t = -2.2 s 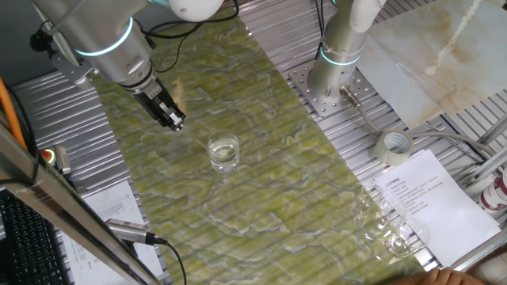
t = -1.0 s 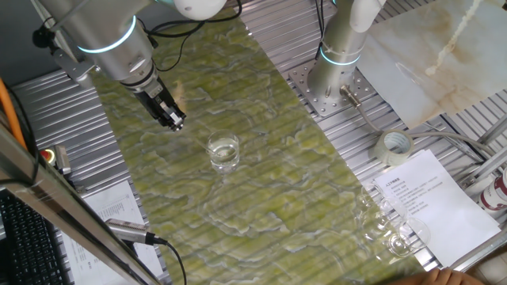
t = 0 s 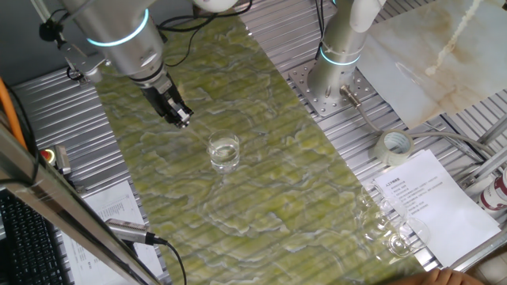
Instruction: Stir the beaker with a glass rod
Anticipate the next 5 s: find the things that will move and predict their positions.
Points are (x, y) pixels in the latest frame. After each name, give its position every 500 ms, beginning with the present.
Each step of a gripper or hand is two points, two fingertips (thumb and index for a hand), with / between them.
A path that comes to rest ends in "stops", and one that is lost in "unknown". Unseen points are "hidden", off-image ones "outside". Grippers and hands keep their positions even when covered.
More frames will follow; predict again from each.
glass rod: (202, 142) (206, 140) (209, 138) (212, 137) (212, 137) (212, 136) (212, 136) (212, 136) (217, 133) stops
gripper: (182, 126)/(180, 125) (189, 122)/(187, 121) (196, 119)/(194, 118) (200, 117)/(198, 115) (202, 115)/(200, 114) (202, 114)/(200, 113) (202, 114)/(200, 113) (201, 115)/(199, 114) (209, 110)/(207, 108) stops

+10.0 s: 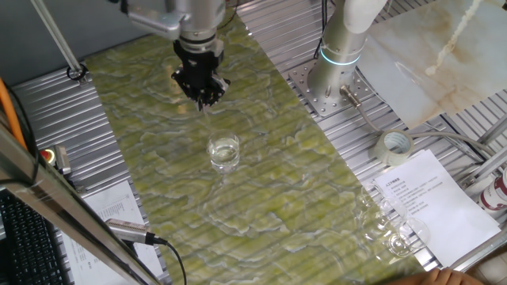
human hand: (478, 281)/(458, 271) (478, 281)/(458, 271) (452, 267)/(436, 256) (410, 242)/(399, 231) (367, 229)/(359, 219) (310, 214)/(303, 207) (264, 202)/(259, 198) (251, 205)/(246, 204) (240, 207)/(235, 208) stops
gripper: (203, 108)/(201, 107) (201, 108)/(198, 108) (195, 111)/(193, 110) (195, 112)/(193, 112) (197, 114)/(195, 113) stops

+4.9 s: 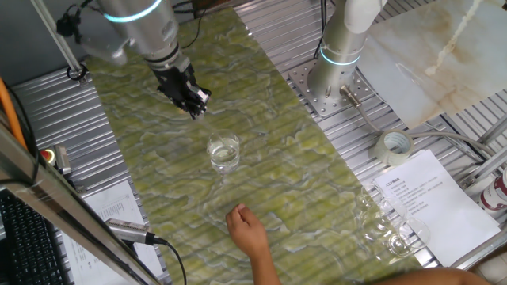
human hand: (241, 206)/(236, 207) (241, 205)/(236, 207) (242, 205)/(237, 207) (242, 205)/(238, 207) (242, 205)/(238, 207) (242, 205)/(238, 207) (245, 204)/(240, 206) (249, 203)/(244, 204) stops

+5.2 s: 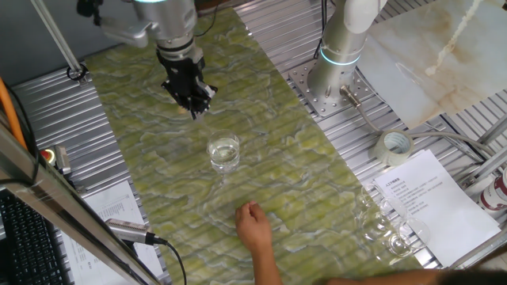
human hand: (253, 203)/(247, 203) (295, 213)/(288, 209) (339, 224)/(332, 218) (334, 226)/(330, 219) stops

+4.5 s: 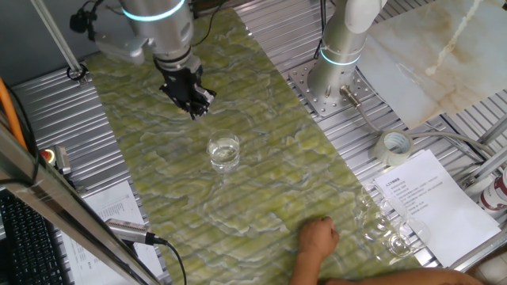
human hand: (333, 224)/(328, 217) (333, 224)/(328, 217) (333, 224)/(328, 217) (333, 224)/(328, 217) (333, 224)/(328, 217) (332, 222)/(327, 215) (310, 208)/(302, 202) (221, 174)/(208, 168) (217, 159)/(204, 149) (217, 151)/(204, 140) (217, 151)/(205, 140)
gripper: (197, 117)/(195, 116) (197, 117)/(195, 116) (196, 117)/(193, 117) (196, 118)/(193, 117) (197, 121)/(195, 120) (198, 120)/(195, 120) (197, 121)/(195, 121) (200, 125)/(197, 125) (202, 125)/(200, 126) (203, 127)/(200, 128) (205, 129)/(199, 130)

